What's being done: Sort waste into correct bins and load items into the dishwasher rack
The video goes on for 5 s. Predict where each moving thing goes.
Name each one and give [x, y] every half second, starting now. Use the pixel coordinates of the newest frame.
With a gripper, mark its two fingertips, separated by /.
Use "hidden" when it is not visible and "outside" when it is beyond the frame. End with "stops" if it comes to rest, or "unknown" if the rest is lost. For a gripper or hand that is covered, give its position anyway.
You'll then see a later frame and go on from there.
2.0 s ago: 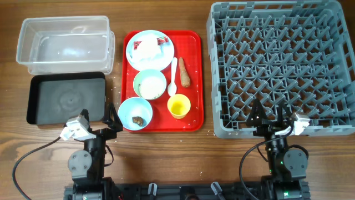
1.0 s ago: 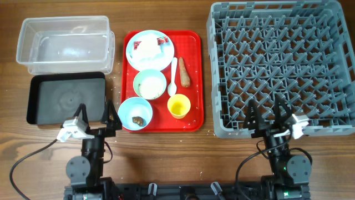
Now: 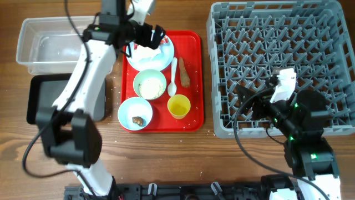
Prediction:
white crumpled napkin: [146, 49] [145, 49] [131, 48] [85, 46] stops
red wrapper: [151, 43] [149, 42] [128, 40] [59, 46] stops
green bowl: [150, 84] [150, 84] [150, 84] [150, 84] [150, 84] [150, 84] [148, 81] [110, 83] [75, 90] [65, 83] [65, 82]
white rice: [151, 88] [151, 88] [151, 88] [151, 88] [151, 88] [151, 88] [149, 85] [111, 87] [70, 107] stops
robot's left gripper: [141, 21]/[164, 33] [143, 38]/[163, 48] [135, 24]/[135, 24] [51, 18]/[79, 13] [146, 67]/[167, 71] [164, 89]/[173, 90] [165, 86]/[165, 86] [126, 73]/[126, 73] [79, 79]/[79, 79] [59, 75]/[59, 75] [58, 75]/[58, 75]
robot's right gripper: [238, 86]/[265, 81] [233, 86]/[257, 86] stops

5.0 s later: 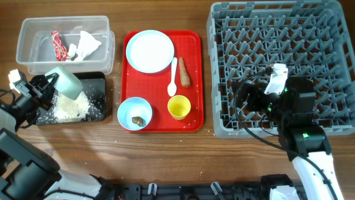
green bowl: [65, 82] [110, 71] [135, 72] [145, 81] [150, 85] stops
blue bowl: [135, 113] [135, 113] [135, 113] [135, 113] [130, 109] [123, 101] [115, 93] [93, 84] [84, 78] [82, 77] [84, 80]
brown food scrap: [138, 121] [138, 121] [138, 121] [138, 121] hidden hidden hidden [82, 91] hidden hidden [84, 100]
robot's left gripper: [58, 75]/[58, 75] [100, 64]/[100, 64] [166, 78]/[166, 78] [149, 83]/[165, 86] [148, 112]/[158, 112] [154, 115]/[154, 115] [145, 92]/[145, 92] [96, 72]/[96, 72] [83, 74]/[83, 74] [74, 70]/[74, 70] [75, 72]/[75, 72]

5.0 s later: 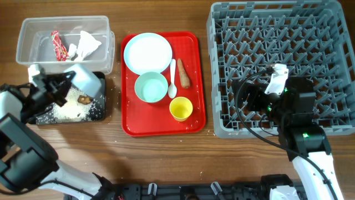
blue bowl: [84, 80] [123, 107] [136, 115] [141, 117] stops
yellow cup: [181, 109] [181, 109] [181, 109] [182, 108] [184, 107] [184, 99] [182, 86] [184, 83] stops
robot's left gripper: [75, 72]/[75, 72] [131, 100]/[131, 100] [154, 115]/[157, 115] [160, 102]/[177, 102] [163, 99]/[179, 100] [174, 103]/[174, 103] [173, 83]/[173, 83] [177, 82]/[177, 82] stops
robot's right gripper: [233, 83]/[257, 85] [233, 83]/[256, 85] [229, 83]/[251, 88] [227, 79]/[248, 83] [227, 79]/[248, 83] [226, 79]/[246, 82] [207, 78]/[220, 70] [197, 90]/[200, 72] [192, 92]/[193, 77] [187, 94]/[188, 79] [187, 91]/[188, 80]

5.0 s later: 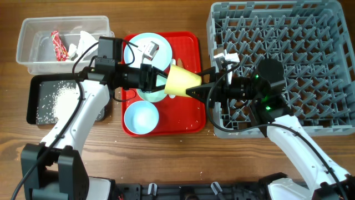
yellow cup: [183, 82] [205, 68] [222, 71] [227, 84] [232, 96] [236, 108] stops
robot's left gripper: [177, 82]/[177, 82] [177, 82]/[177, 82] [156, 81]/[157, 80] [151, 80]/[153, 80] [151, 81]/[153, 81] [148, 82]/[153, 81] [147, 83]/[153, 82] [147, 84]/[153, 82] [147, 84]/[153, 83] [147, 84]/[153, 83] [166, 67]/[178, 68]
robot's right gripper: [187, 91]/[188, 80] [209, 75]/[213, 69] [224, 74]/[235, 77] [244, 100]/[260, 104] [231, 110]/[249, 112] [228, 91]/[252, 92] [242, 108]/[246, 108] [239, 110]/[244, 110] [235, 113]/[240, 113] [242, 107]/[252, 107] [232, 78]/[263, 79]

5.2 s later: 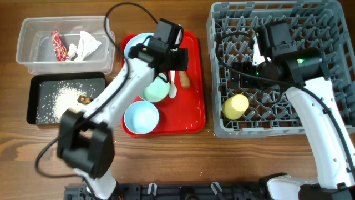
green bowl: [153, 87] [153, 87] [152, 87] [152, 87] [151, 87] [151, 87] [151, 87] [151, 87] [151, 87] [160, 80] [239, 8]
carrot: [184, 74] [184, 74] [184, 74] [164, 75] [114, 77] [83, 85] [80, 102] [79, 105] stops
robot's left gripper: [174, 58]/[188, 59] [178, 67]/[192, 68] [178, 73]/[191, 76] [186, 77]/[188, 79] [125, 61]/[129, 61] [77, 94]/[80, 92] [70, 110]/[80, 99] [61, 97]/[80, 75] stops
robot's right gripper: [232, 79]/[263, 79] [232, 79]/[263, 80] [232, 79]/[263, 80] [232, 79]/[263, 80] [221, 63]/[251, 64] [179, 73]/[205, 67] [170, 76]/[195, 70] [163, 83]/[179, 81] [165, 82]/[167, 82] [172, 81]/[172, 81] [275, 1]/[275, 1]

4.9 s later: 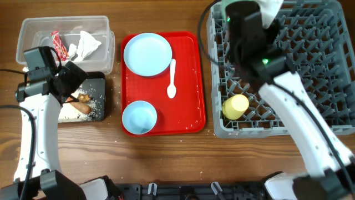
green bowl: [237, 8] [247, 8] [239, 16] [229, 39] [228, 42] [228, 42] hidden hidden [228, 41] stops
blue bowl: [139, 117] [139, 117] [139, 117] [139, 117] [139, 117] [147, 109] [184, 71] [231, 41] [260, 41] [247, 55] [244, 58]
robot's right gripper: [268, 9]/[268, 9] [256, 4]/[257, 4] [244, 18]/[245, 17] [214, 31]/[234, 18] [169, 49]/[193, 40] [151, 108]/[160, 107] [169, 98]/[169, 98] [288, 40]/[288, 40] [262, 43]/[263, 43] [245, 53]/[248, 51] [231, 72]/[247, 51]

